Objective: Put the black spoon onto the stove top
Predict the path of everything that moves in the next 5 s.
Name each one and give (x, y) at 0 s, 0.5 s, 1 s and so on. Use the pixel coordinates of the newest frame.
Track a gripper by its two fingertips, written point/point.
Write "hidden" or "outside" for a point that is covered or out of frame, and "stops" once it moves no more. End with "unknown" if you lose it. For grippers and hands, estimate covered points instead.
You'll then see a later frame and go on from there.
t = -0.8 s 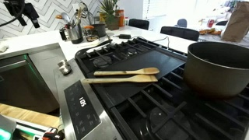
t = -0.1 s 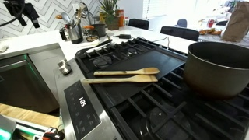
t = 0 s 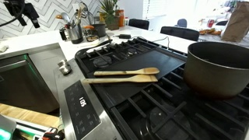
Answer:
black spoon: (93, 47) (93, 47) (93, 47) (93, 47) (93, 47) (93, 47) (93, 47) (93, 45) (91, 37) (95, 29) (104, 28)
gripper: (38, 28)/(26, 26) (39, 28)/(27, 26) (61, 26)/(51, 24) (79, 33)/(71, 30) (89, 40)/(83, 36) (96, 47)/(90, 43) (98, 49)/(94, 47) (98, 48)/(97, 48) (95, 40)/(94, 40) (100, 30)/(99, 29) (114, 34)/(113, 32)

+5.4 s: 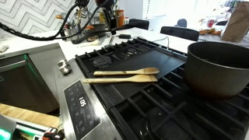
black spoon: (106, 31) (115, 38) (123, 45) (128, 53) (129, 57) stops
gripper: (114, 35)/(113, 33) (117, 38)/(116, 36) (128, 48)/(127, 47) (135, 57)/(134, 56) (138, 60)/(137, 59) (138, 61)/(137, 60) (140, 61)/(137, 57) (139, 52)/(133, 45) (130, 39)/(120, 34) (116, 34)/(104, 30) (109, 33)/(96, 30)

